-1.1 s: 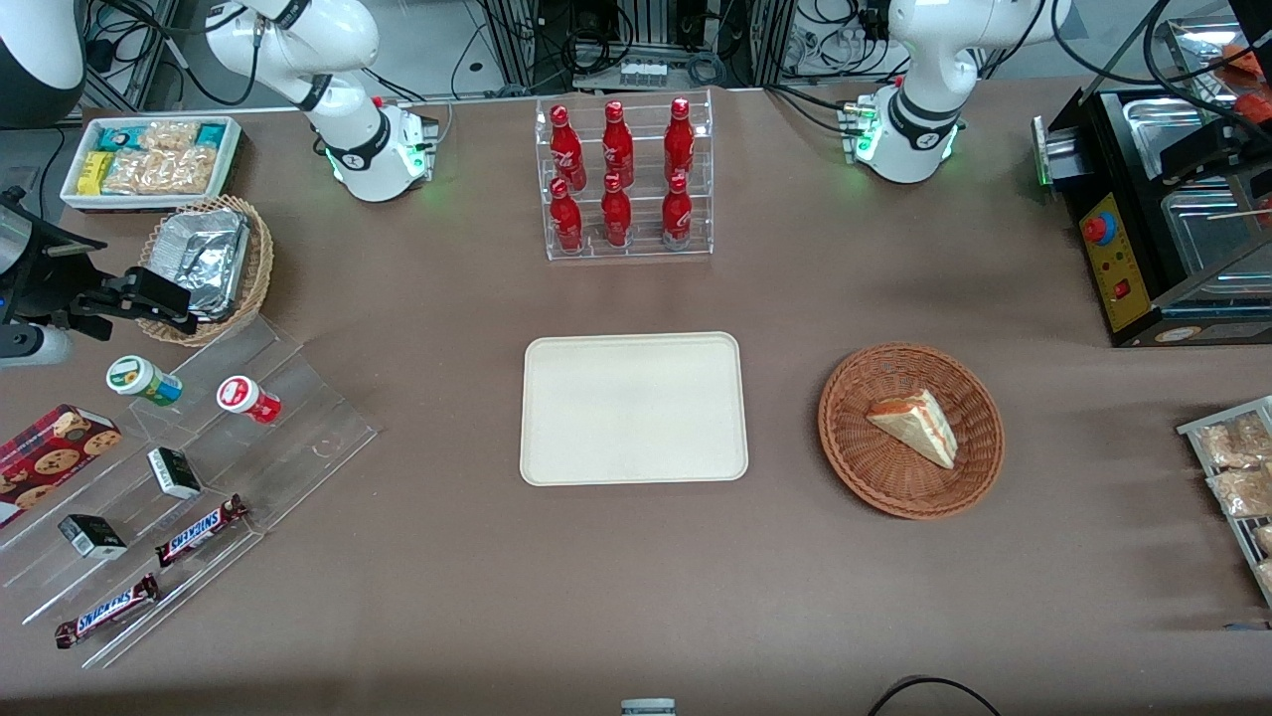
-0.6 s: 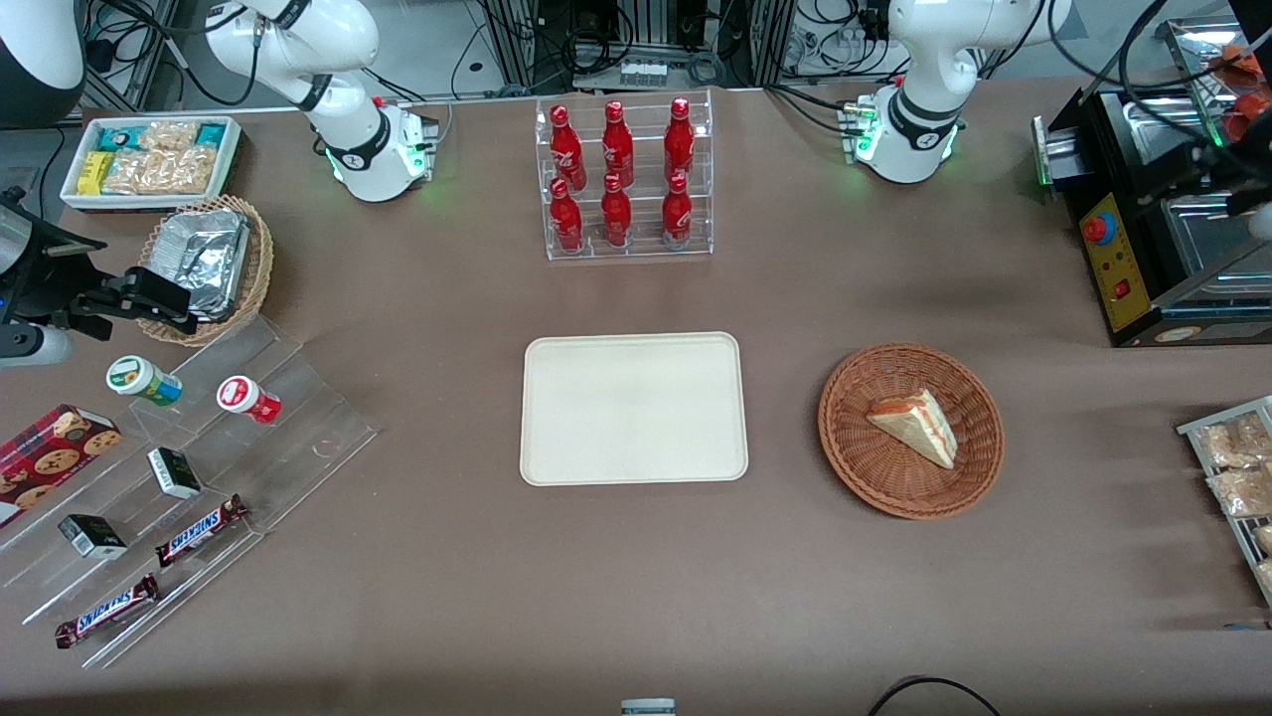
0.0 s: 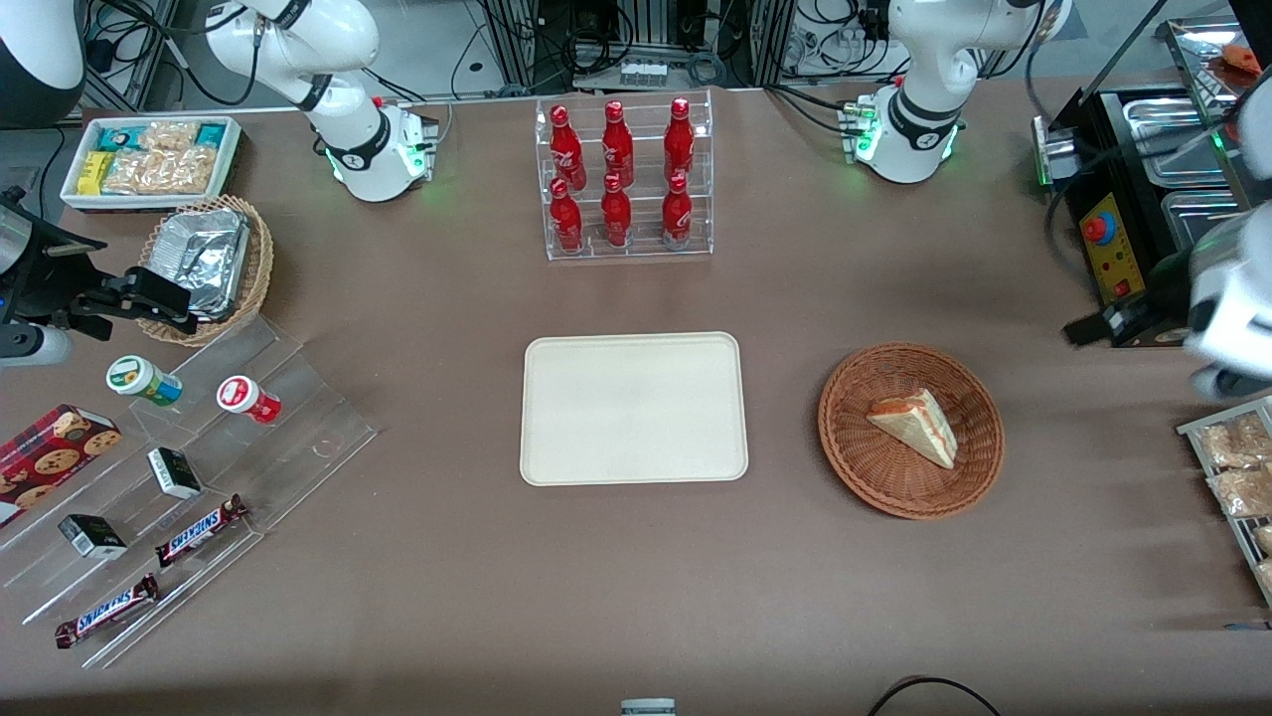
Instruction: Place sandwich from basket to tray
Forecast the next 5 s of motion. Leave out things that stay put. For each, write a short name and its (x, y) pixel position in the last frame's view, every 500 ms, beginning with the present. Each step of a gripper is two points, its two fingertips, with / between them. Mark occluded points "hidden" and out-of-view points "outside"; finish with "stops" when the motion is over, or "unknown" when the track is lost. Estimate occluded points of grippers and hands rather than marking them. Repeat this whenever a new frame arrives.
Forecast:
triangular sandwich: (916, 426) (916, 426) (916, 426) (916, 426) (916, 426) (916, 426) (916, 423) (915, 417) (864, 409) (761, 406) (704, 413)
gripper: (1072, 335)/(1142, 305) (1017, 410)/(1057, 359) (972, 434)/(990, 380) (944, 426)/(959, 377) (925, 427)/(942, 379) (912, 429)/(931, 382) (914, 427)/(922, 406) (932, 411)/(937, 401) (861, 389)/(867, 382) (744, 377)/(753, 373) (692, 388)/(700, 386)

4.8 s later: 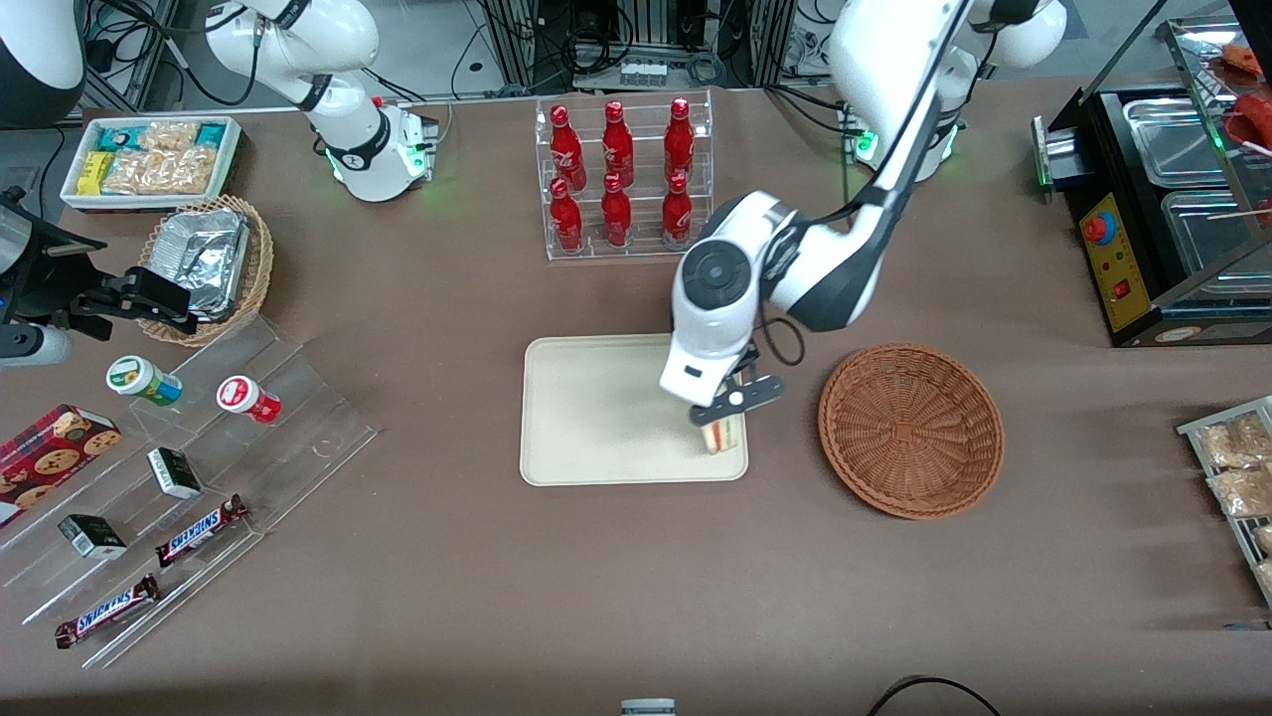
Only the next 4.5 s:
triangular sandwich: (718, 412) (690, 414) (672, 416) stops
gripper: (709, 384)/(716, 381) (678, 388)/(686, 386) (666, 394)/(674, 393) (652, 400)/(686, 394) (730, 395)/(792, 371) (887, 311)/(962, 289) (998, 258)/(1077, 246) (1078, 241)/(1157, 235) (1074, 250)/(1153, 246) (1079, 257)/(1160, 253)

